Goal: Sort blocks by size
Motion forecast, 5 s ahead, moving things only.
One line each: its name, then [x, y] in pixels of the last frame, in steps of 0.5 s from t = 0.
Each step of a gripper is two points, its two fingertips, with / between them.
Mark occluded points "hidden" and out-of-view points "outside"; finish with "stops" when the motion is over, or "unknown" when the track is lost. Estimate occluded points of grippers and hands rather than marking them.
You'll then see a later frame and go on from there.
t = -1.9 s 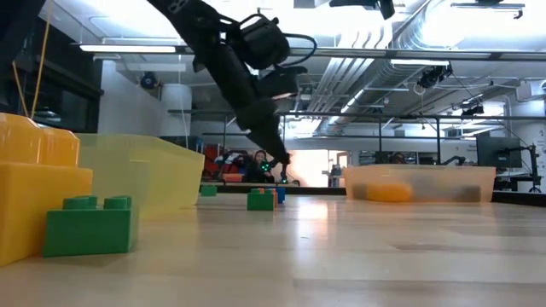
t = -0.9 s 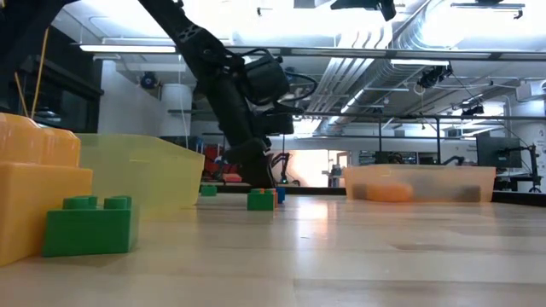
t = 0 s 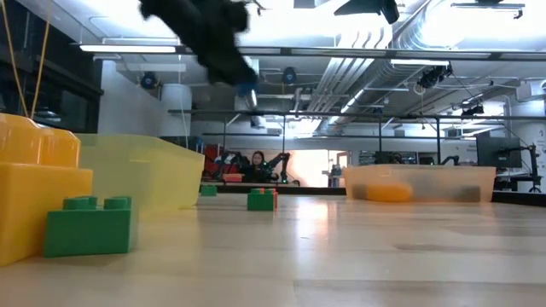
small green block: [208, 191] [208, 191] [208, 191] [208, 191] [208, 191] [208, 191] [212, 185] [229, 163] hidden hidden hidden
robot's left gripper: [252, 92]/[253, 88] [113, 137]/[111, 130] [156, 117]/[163, 93] [200, 161]/[212, 159] [219, 173]/[218, 177] [208, 189]/[207, 192] [199, 191]/[199, 192] [226, 146]/[227, 142] [104, 101]/[101, 95] [51, 139]/[57, 128] [152, 133]/[170, 133]
robot's right gripper: outside/[333, 14] outside/[333, 15] outside/[333, 15] [314, 7]/[325, 26] [307, 17]/[319, 36] stops

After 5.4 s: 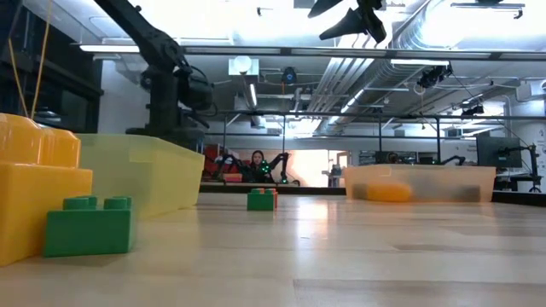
large blue block: hidden hidden [219, 131] [259, 138] [325, 149] [391, 160] hidden hidden hidden hidden hidden
robot's left gripper: [150, 169]/[169, 172] [158, 186]/[175, 188] [182, 181]/[187, 181] [275, 103]/[281, 97] [362, 117]/[368, 112] [370, 115]/[390, 101] [258, 117]/[276, 111] [141, 143]/[168, 146] [112, 167]/[140, 171] [120, 176]/[129, 177] [184, 119]/[189, 117]
robot's right gripper: [307, 20]/[319, 38] [309, 23]/[321, 41] [311, 26]/[322, 43] [334, 4]/[346, 19] outside/[352, 14] outside/[352, 14] outside/[352, 15] [343, 5]/[355, 20] stops

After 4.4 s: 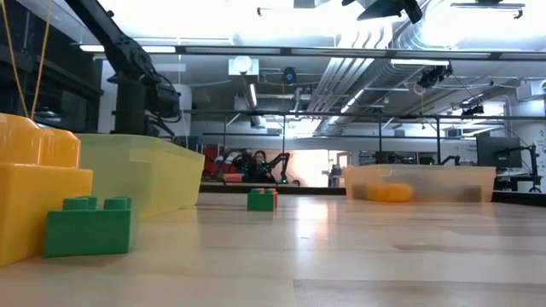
large blue block: hidden hidden [288, 112] [374, 134] [393, 165] [396, 177] stops
robot's left gripper: [116, 176]/[131, 178] [159, 137]/[164, 136] [283, 119]/[287, 114] [372, 116]/[376, 110] [343, 124]/[362, 101] [249, 81]/[256, 39] outside outside outside outside [55, 131]/[55, 123]

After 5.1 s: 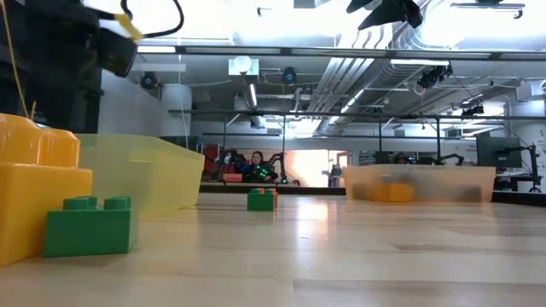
large yellow block: [39, 188] [39, 188] [39, 188] [44, 188] [50, 188] [43, 187] [59, 104] [212, 14] [338, 78] [363, 117] [369, 142]
small green block: [91, 227] [91, 227] [91, 227] [100, 227] [111, 227] stops
robot's left gripper: [59, 132]/[61, 120] [108, 62]/[138, 10] [119, 112]/[179, 76] [8, 174]/[99, 147] [52, 180]/[143, 153] outside/[75, 184] [26, 185]/[49, 183] outside [359, 73]/[366, 63] [331, 121]/[336, 114] [359, 115]/[364, 109]
robot's right gripper: [347, 14]/[357, 29] [348, 15]/[358, 29] outside/[358, 19] outside/[360, 15] [347, 7]/[357, 28] [348, 8]/[357, 27] [348, 8]/[358, 28] outside outside outside outside

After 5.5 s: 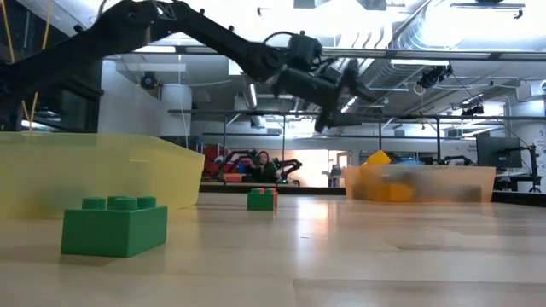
robot's left gripper: [359, 121]/[375, 101] [323, 68]/[329, 34] [249, 31]/outside [245, 34]/[249, 2] [242, 46]/[247, 14] [241, 49]/[247, 16] [241, 49]/[247, 16] [246, 29]/outside outside outside outside
robot's right gripper: outside outside outside/[522, 77] outside outside outside outside outside [415, 112]/[414, 113] [187, 102]/[196, 110] [138, 104]/[160, 118]

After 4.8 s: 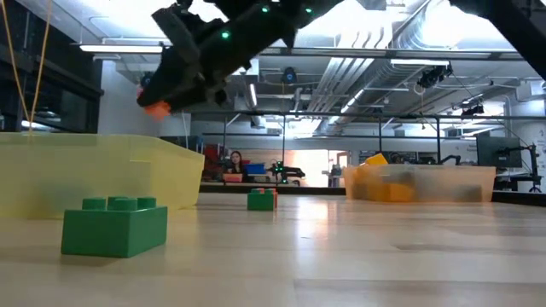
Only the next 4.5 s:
small orange block: hidden hidden hidden hidden hidden hidden [406, 122] [226, 96] [165, 101] [136, 165]
robot's left gripper: outside outside outside outside outside outside outside outside outside [209, 82]/[223, 56]
robot's right gripper: [142, 102]/[154, 111] [181, 106]/[198, 118] [426, 91]/[419, 115] outside outside outside [385, 140]/[390, 141] [216, 96]/[225, 106] [153, 64]/[172, 99] [241, 68]/[253, 87]

